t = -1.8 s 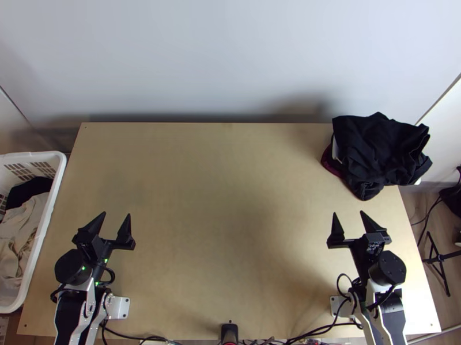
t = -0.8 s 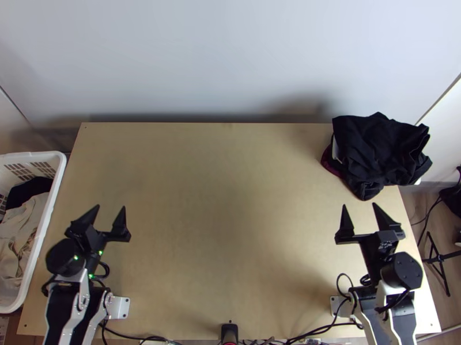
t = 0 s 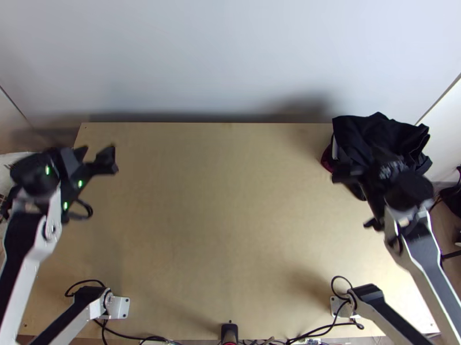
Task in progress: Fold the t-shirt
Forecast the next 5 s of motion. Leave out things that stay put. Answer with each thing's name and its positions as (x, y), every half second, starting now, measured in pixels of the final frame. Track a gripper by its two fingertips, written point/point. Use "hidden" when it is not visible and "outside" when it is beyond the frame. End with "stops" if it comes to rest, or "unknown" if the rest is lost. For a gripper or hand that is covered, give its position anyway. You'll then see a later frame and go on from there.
robot's left gripper: (88, 147)/(117, 146) (101, 124)/(127, 121) (69, 137)/(94, 130) (16, 176)/(41, 166) outside/(13, 197) outside/(12, 221) (3, 247)/(23, 234) (5, 248)/(23, 235) (0, 247)/(18, 234) (0, 251)/(18, 238) outside/(17, 241)
robot's right gripper: (337, 146)/(371, 142) (317, 122)/(348, 118) (302, 130)/(332, 123) (295, 139)/(324, 130) (295, 143)/(324, 134) (294, 143)/(324, 132) (296, 140)/(326, 128) (298, 144)/(329, 132) (298, 148)/(328, 136) stops

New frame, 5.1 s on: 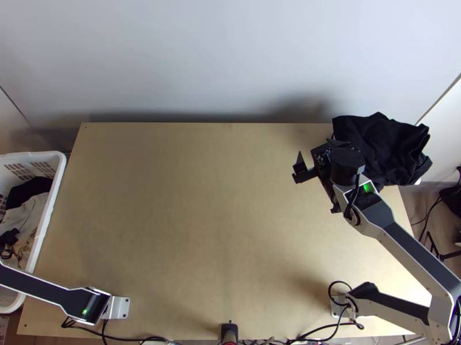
cream t-shirt: (19, 236) (19, 233) (17, 226) (34, 214) (64, 200) (110, 190) (159, 188) (198, 192) (214, 195) stops
robot's left gripper: (2, 252)/(14, 242) (6, 243)/(6, 243) outside outside (105, 148)/(105, 148) (193, 160)/(193, 160) (252, 181)/(252, 181) (297, 202)/(297, 202) (292, 197)/(313, 208) (263, 181)/(286, 193) (219, 180)/(241, 191)
robot's right gripper: (298, 151)/(327, 138) (299, 146)/(329, 132) (297, 146)/(327, 132) (301, 146)/(332, 132) (308, 157)/(338, 144) (317, 175)/(347, 165) (328, 180)/(360, 173) (347, 180)/(381, 177) (352, 184)/(385, 184) (331, 189)/(361, 186) (310, 188)/(335, 184)

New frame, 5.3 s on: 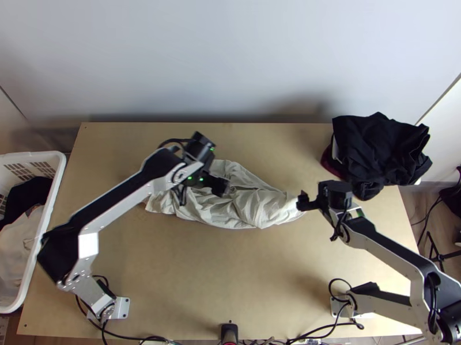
cream t-shirt: (215, 196) (215, 196) (215, 196) (215, 196) (215, 196) (215, 196) (221, 185) (237, 167) (240, 162) (240, 164) (238, 168)
robot's left gripper: (199, 181)/(222, 191) (178, 187)/(201, 194) (162, 190)/(185, 195) (146, 193)/(170, 198) (145, 194)/(168, 198) (141, 195)/(164, 198) (142, 201)/(165, 204) (168, 213)/(189, 223) (164, 191)/(185, 199) (162, 200)/(182, 208) (161, 203)/(183, 212)
robot's right gripper: (299, 191)/(323, 187) (289, 199)/(311, 193) (296, 196)/(300, 195) (288, 199)/(307, 193) (289, 210)/(306, 204) (295, 197)/(295, 197) (305, 141)/(305, 141) (309, 94)/(309, 94) (309, 86)/(309, 86) (307, 89)/(307, 88) (303, 97)/(304, 97)

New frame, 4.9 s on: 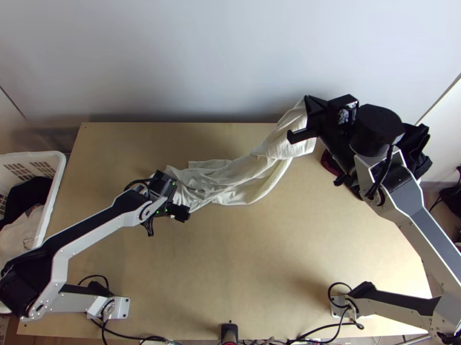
cream t-shirt: (238, 167) (238, 169) (238, 170) (239, 171) (240, 171) (241, 171) (236, 170) (220, 146) (214, 132) (219, 164) (215, 210)
robot's left gripper: (162, 204)/(183, 213) (159, 204)/(181, 212) (168, 212)/(190, 219) (167, 208)/(189, 213) (168, 207)/(190, 212) (176, 206)/(176, 206) (148, 168)/(148, 168) (93, 109)/(93, 109) (5, 76)/(5, 76) outside outside
robot's right gripper: (305, 95)/(305, 95) (300, 104)/(300, 104) (305, 104)/(305, 104) (309, 106)/(309, 106) (311, 108)/(311, 108) (314, 111)/(314, 111) (329, 109)/(329, 109) (383, 72)/(383, 72) outside outside outside

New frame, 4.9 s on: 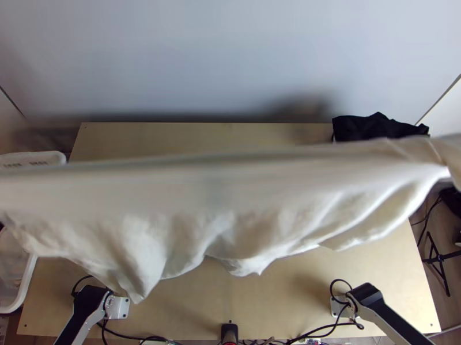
cream t-shirt: (215, 209) (214, 213) (213, 217) (212, 221) (208, 198) (205, 180) (203, 183) (205, 194) stops
robot's left gripper: outside outside (84, 185)/(84, 185) (112, 158)/(112, 158) (114, 123)/(114, 123) (111, 114)/(111, 114) (113, 129)/(113, 129) (117, 159)/(117, 159) (117, 180)/(117, 180) (106, 188)/(124, 191) (101, 196)/(124, 200)
robot's right gripper: outside outside (337, 154)/(337, 154) (283, 130)/(283, 130) (279, 106)/(279, 106) (281, 91)/(281, 91) (274, 107)/(274, 107) (274, 140)/(274, 140) (274, 168)/(274, 168) (273, 174)/(275, 172) (270, 184)/(291, 170)

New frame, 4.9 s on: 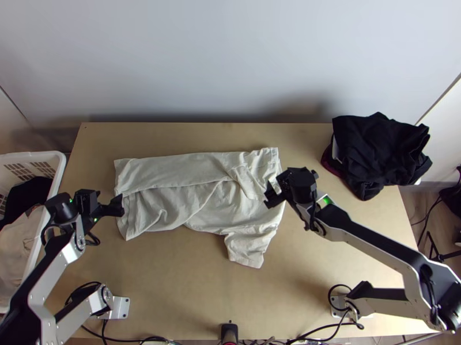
robot's left gripper: (101, 193)/(124, 196) (103, 208)/(126, 212) (106, 212)/(129, 215) (108, 211)/(130, 214) (113, 211)/(135, 214) (118, 223)/(139, 227) (118, 231)/(140, 236) (109, 230)/(132, 235) (117, 233)/(138, 238) (126, 235)/(140, 237) (133, 228)/(133, 228)
robot's right gripper: (267, 180)/(288, 167) (271, 217)/(291, 203) (264, 254)/(281, 238) (255, 269)/(270, 253) (248, 267)/(262, 252) (246, 267)/(260, 252) (246, 268)/(259, 253) (246, 269)/(259, 253) (244, 269)/(257, 254) (247, 266)/(256, 255) (250, 255)/(251, 254)

